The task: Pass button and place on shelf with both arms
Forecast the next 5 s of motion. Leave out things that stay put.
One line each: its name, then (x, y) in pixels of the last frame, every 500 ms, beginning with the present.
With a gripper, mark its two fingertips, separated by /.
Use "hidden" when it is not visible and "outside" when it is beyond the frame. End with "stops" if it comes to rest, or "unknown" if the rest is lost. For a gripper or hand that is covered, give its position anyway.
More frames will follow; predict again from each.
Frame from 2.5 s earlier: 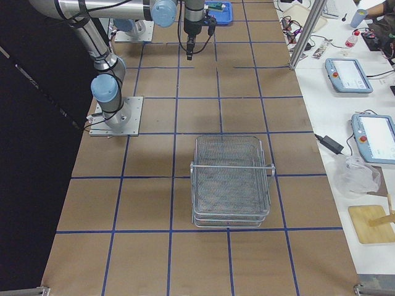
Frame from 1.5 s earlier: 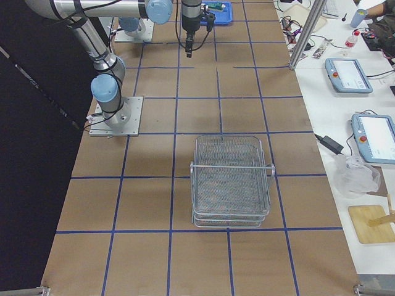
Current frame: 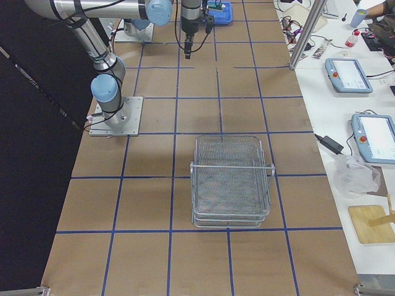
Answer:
robot's left gripper: (204, 9)/(203, 16) (205, 11)/(204, 17) (205, 13)/(204, 18) (205, 15)/(205, 18) (210, 11)/(209, 14) (216, 5)/(216, 8) (214, 5)/(213, 8) (203, 12)/(202, 15) (196, 21)/(196, 25) stops
robot's right gripper: (190, 46)/(188, 58) (190, 46)/(188, 58) (191, 46)/(188, 58) (191, 45)/(188, 58) (191, 45)/(188, 58) (191, 46)/(189, 58) (193, 47)/(190, 59) (195, 50)/(191, 62) (197, 55)/(192, 68) (200, 53)/(196, 67) (205, 52)/(202, 67)

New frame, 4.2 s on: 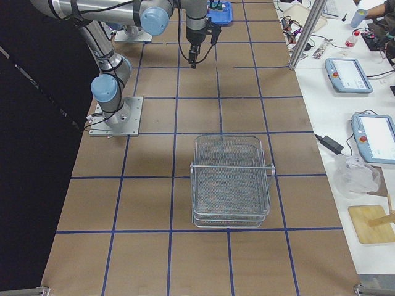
robot's right gripper: (197, 55)/(193, 68) (204, 52)/(200, 67) (206, 52)/(203, 67) (206, 52)/(206, 67) (206, 43)/(214, 57) (207, 41)/(222, 49) (209, 40)/(227, 43) (211, 42)/(229, 47) (212, 41)/(229, 46) (211, 39)/(228, 46) (216, 39)/(223, 55)

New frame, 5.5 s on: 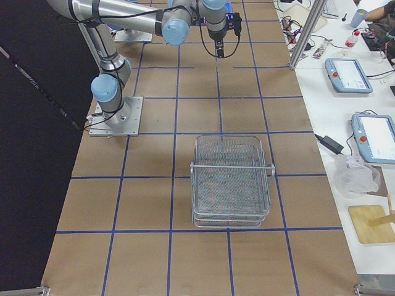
robot's right gripper: (218, 40)/(221, 57) (216, 41)/(215, 57) (208, 41)/(204, 53) (212, 40)/(208, 52) (219, 38)/(214, 50) (222, 34)/(216, 46) (222, 24)/(217, 36) (216, 20)/(212, 32) (213, 17)/(209, 29) stops

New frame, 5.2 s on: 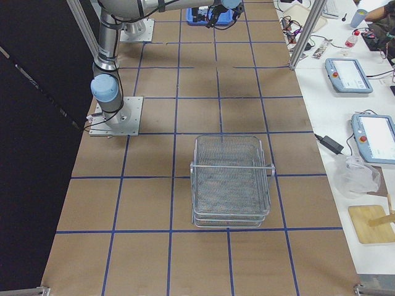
red push button: (200, 18) (200, 18) (200, 18) (200, 18) (200, 18) (200, 18) (200, 18) (203, 21) (208, 25) (212, 29) (224, 46)
robot's left gripper: (196, 18)/(196, 21) (196, 17)/(196, 21) (196, 17)/(196, 21) (196, 17)/(196, 21) (196, 17)/(196, 21) (196, 17)/(196, 21) (196, 17)/(195, 21) (197, 14)/(195, 22) (196, 13)/(194, 21) (191, 9)/(189, 17) (194, 6)/(193, 14)
robot's right gripper: (212, 14)/(207, 26) (211, 13)/(206, 25) (210, 15)/(206, 24) (209, 16)/(205, 24) (209, 16)/(205, 24) (208, 17)/(205, 22) (207, 17)/(205, 22) (208, 17)/(205, 22) (210, 18)/(207, 24) (221, 26)/(219, 32) (237, 40)/(236, 46)

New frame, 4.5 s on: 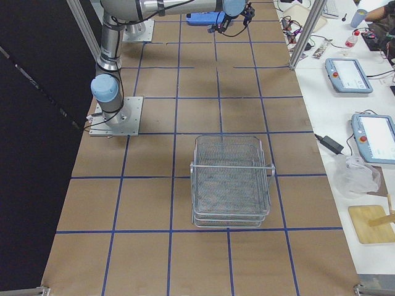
red push button: (212, 29) (224, 46) (236, 63) (244, 82) (242, 104) (239, 121) (237, 127) (231, 135) (224, 143) (222, 145) (221, 145)
robot's left gripper: (191, 9)/(189, 17) (194, 7)/(193, 14) (195, 8)/(195, 13) (193, 15)/(193, 18) (191, 26)/(192, 26) (193, 26)/(194, 25) (199, 19)/(200, 21) (204, 4)/(204, 11) outside outside outside
robot's right gripper: (222, 27)/(219, 32) (238, 40)/(237, 46) (247, 53)/(248, 60) (252, 72)/(257, 79) (248, 95)/(254, 102) (240, 108)/(247, 114) (236, 115)/(243, 121) (235, 120)/(242, 126) (228, 129)/(234, 136) (220, 130)/(230, 144) (217, 127)/(228, 145)

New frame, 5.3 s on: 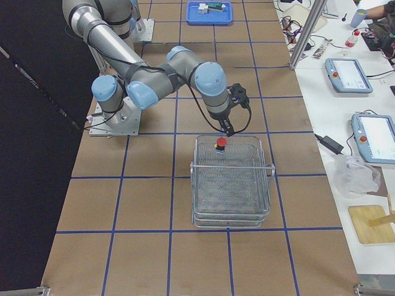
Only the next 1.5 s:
robot's right gripper: (219, 112)/(228, 130) (223, 78)/(226, 94) (213, 55)/(210, 66) (198, 45)/(195, 56)

